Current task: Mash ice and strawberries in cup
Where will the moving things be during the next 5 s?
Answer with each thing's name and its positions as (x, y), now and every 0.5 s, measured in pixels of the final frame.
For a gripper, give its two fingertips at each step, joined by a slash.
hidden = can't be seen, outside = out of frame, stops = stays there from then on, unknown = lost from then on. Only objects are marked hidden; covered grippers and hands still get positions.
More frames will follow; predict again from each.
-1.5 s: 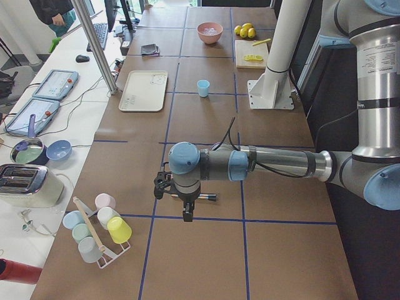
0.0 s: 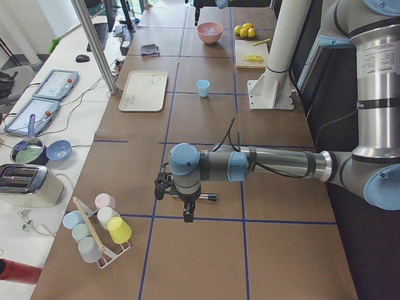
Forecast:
clear ice cube: (207, 31) (207, 31) (207, 31) (207, 31) (207, 31) (206, 29) (197, 27) (194, 37) (195, 54) (196, 71) (201, 79)
robot's right gripper: (196, 26)/(196, 21) (200, 30)/(200, 25) (206, 31)/(205, 26) (207, 32)/(207, 27) (207, 32)/(207, 29) (206, 30)/(205, 28) (197, 27)/(197, 26) (192, 35)/(192, 34) (192, 50)/(192, 48) (197, 73)/(197, 71) (204, 83)/(205, 81)

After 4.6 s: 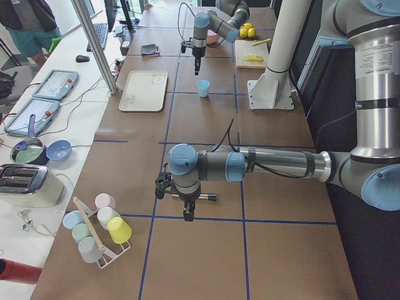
clear ice cube: (196, 74) (201, 80) (205, 84) hidden hidden hidden hidden hidden hidden hidden hidden
robot's right gripper: (198, 77)/(198, 75) (205, 83)/(205, 81) (206, 85)/(206, 80) (204, 84)/(204, 75) (199, 70)/(198, 61) (200, 47)/(197, 40) (204, 33)/(199, 27) (211, 27)/(206, 21) (212, 28)/(207, 24) (211, 31)/(207, 28) (213, 33)/(209, 30)

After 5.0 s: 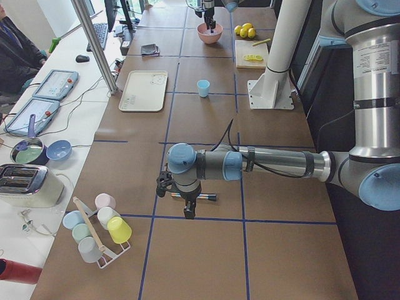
robot's right gripper: (213, 33)/(209, 30) (213, 34)/(210, 31) (212, 34)/(211, 33) (209, 30)/(208, 29) (196, 30)/(195, 28) (194, 47)/(194, 45) (200, 70)/(200, 68) (205, 83)/(205, 81) (206, 85)/(206, 81) (206, 86)/(206, 77) (202, 76)/(202, 68)

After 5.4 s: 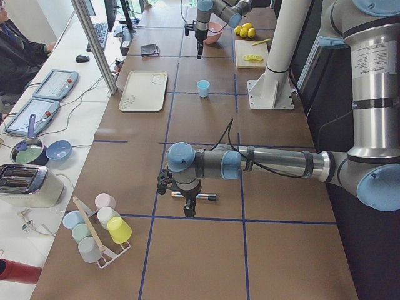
robot's right gripper: (199, 54)/(198, 46) (198, 33)/(195, 27) (207, 24)/(202, 18) (212, 26)/(207, 21) (215, 30)/(210, 26) (216, 31)/(211, 28) (215, 31)/(213, 30) (213, 29)/(211, 28) (202, 32)/(201, 31) (196, 48)/(195, 46) (199, 68)/(199, 66)

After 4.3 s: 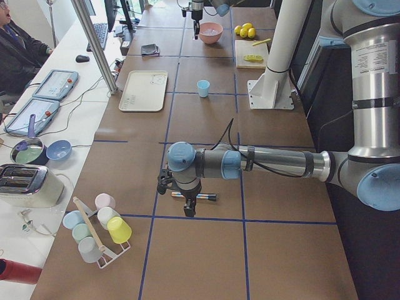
robot's left gripper: (193, 213)/(197, 191) (193, 213)/(197, 191) (193, 213)/(197, 192) (193, 214)/(197, 192) (193, 214)/(197, 192) (193, 213)/(197, 192) (190, 209)/(195, 188) (182, 203)/(188, 183) (171, 195)/(180, 176) (167, 191)/(177, 172) (174, 181)/(183, 164)
robot's right gripper: (197, 41)/(196, 39) (197, 61)/(197, 59) (203, 76)/(204, 74) (206, 82)/(206, 80) (205, 85)/(205, 82) (203, 85)/(204, 77) (187, 63)/(188, 55) (178, 33)/(177, 26) (185, 11)/(182, 5) (202, 4)/outside (207, 4)/outside

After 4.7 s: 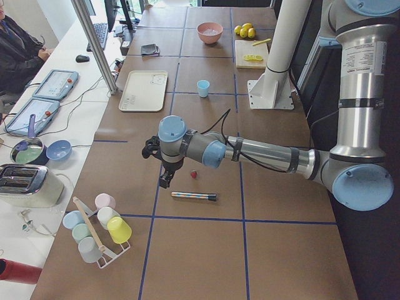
red strawberry: (194, 174) hidden hidden hidden (194, 174) (193, 173) (193, 153) (194, 126) (194, 99) (197, 87) (202, 84)
robot's left gripper: (167, 186)/(178, 169) (180, 179)/(186, 162) (187, 183)/(193, 168) (191, 184)/(196, 168) (191, 182)/(195, 168) (192, 178)/(194, 172) (189, 163)/(191, 158) (183, 129)/(184, 124) (193, 94)/(193, 90) (202, 79)/(201, 76) (204, 76)/(204, 73)

